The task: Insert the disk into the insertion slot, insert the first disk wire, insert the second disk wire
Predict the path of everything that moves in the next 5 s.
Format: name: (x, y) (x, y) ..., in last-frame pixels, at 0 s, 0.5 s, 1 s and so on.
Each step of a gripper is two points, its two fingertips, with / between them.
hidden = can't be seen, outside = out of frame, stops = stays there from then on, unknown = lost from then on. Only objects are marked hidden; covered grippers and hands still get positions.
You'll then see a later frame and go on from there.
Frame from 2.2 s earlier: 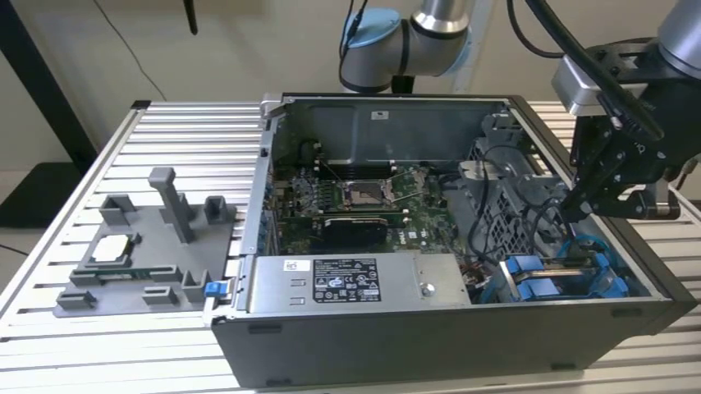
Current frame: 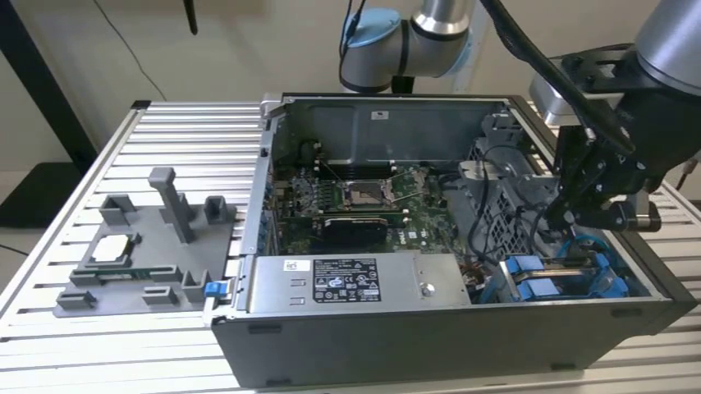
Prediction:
gripper: (556, 220)/(556, 220) (556, 224)/(556, 224) (555, 228)/(555, 228) (556, 228)/(556, 228) (555, 230)/(555, 230) (553, 234)/(553, 234) (552, 237)/(552, 237) (551, 240)/(551, 240) (552, 243)/(552, 243) stops

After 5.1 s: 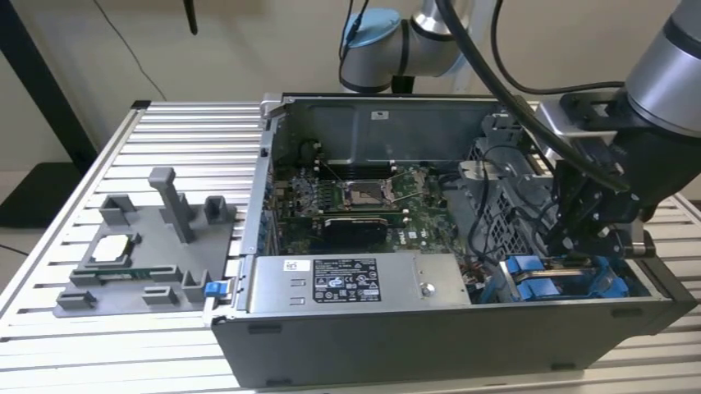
gripper: (555, 246)/(555, 246) (555, 246)/(555, 246) (557, 247)/(557, 247) (560, 246)/(560, 246) (561, 247)/(561, 247) (562, 248)/(562, 248) (561, 249)/(561, 249) (560, 250)/(560, 250) (556, 240)/(566, 264) (556, 206)/(588, 274) (566, 192)/(600, 261)

